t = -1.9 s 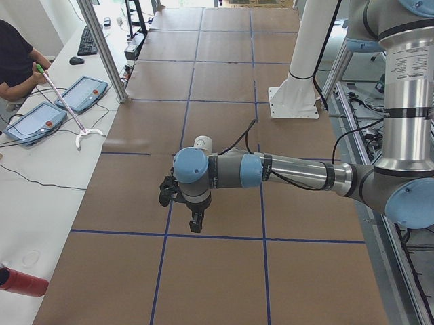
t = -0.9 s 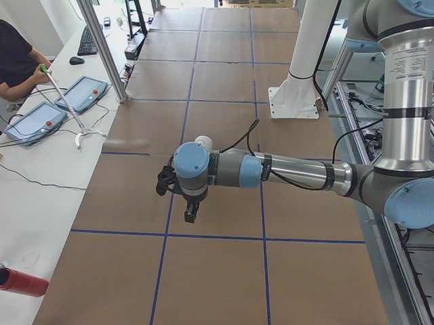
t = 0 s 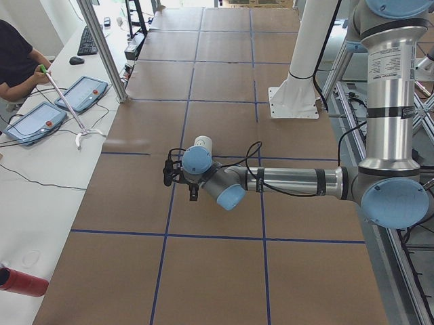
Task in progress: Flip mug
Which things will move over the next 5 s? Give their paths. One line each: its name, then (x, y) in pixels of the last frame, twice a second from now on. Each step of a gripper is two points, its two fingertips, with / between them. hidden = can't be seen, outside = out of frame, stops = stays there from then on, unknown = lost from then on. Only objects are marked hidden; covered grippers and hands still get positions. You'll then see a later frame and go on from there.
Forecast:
white mug with black handle: (201, 148) (201, 148) (201, 148) (201, 148) (201, 148) (201, 148) (201, 148) (201, 146) (200, 138) (199, 131) (196, 118)
black robot gripper: (193, 200)/(194, 196) (194, 186)/(194, 181) (194, 169)/(195, 165) (195, 143)/(196, 146) (199, 133)/(199, 139) (203, 136)/(203, 142) (204, 134)/(204, 140) (203, 132)/(203, 138) (202, 125)/(202, 130) (201, 117)/(201, 123) (199, 107)/(199, 112)

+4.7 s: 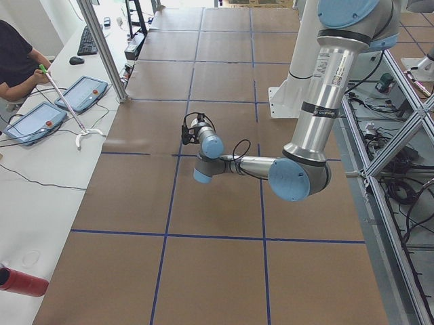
white mug with black handle: (198, 128) (195, 111) (193, 95) (199, 94) (206, 92) (209, 93) (210, 94) stops
black robot gripper: (201, 114)/(201, 120) (197, 102)/(197, 106) (193, 89)/(193, 92) (199, 88)/(199, 89) (205, 87)/(206, 86) (207, 88)/(209, 86) (208, 89)/(210, 87) (209, 89)/(211, 87) (209, 90)/(212, 87) (203, 92)/(205, 89) (187, 96)/(189, 93)

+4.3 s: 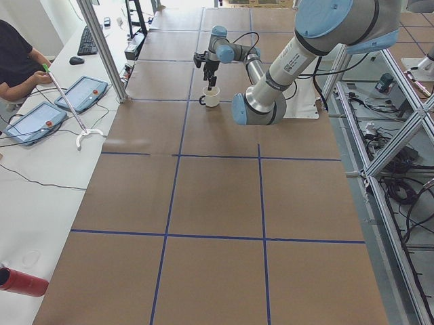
black robot gripper: (210, 90)/(212, 87) (194, 94)/(196, 91) (178, 99)/(180, 96) (170, 148)/(172, 144) (165, 215)/(167, 210) (165, 253)/(167, 247) (171, 251)/(174, 246) (178, 250)/(180, 245) stops

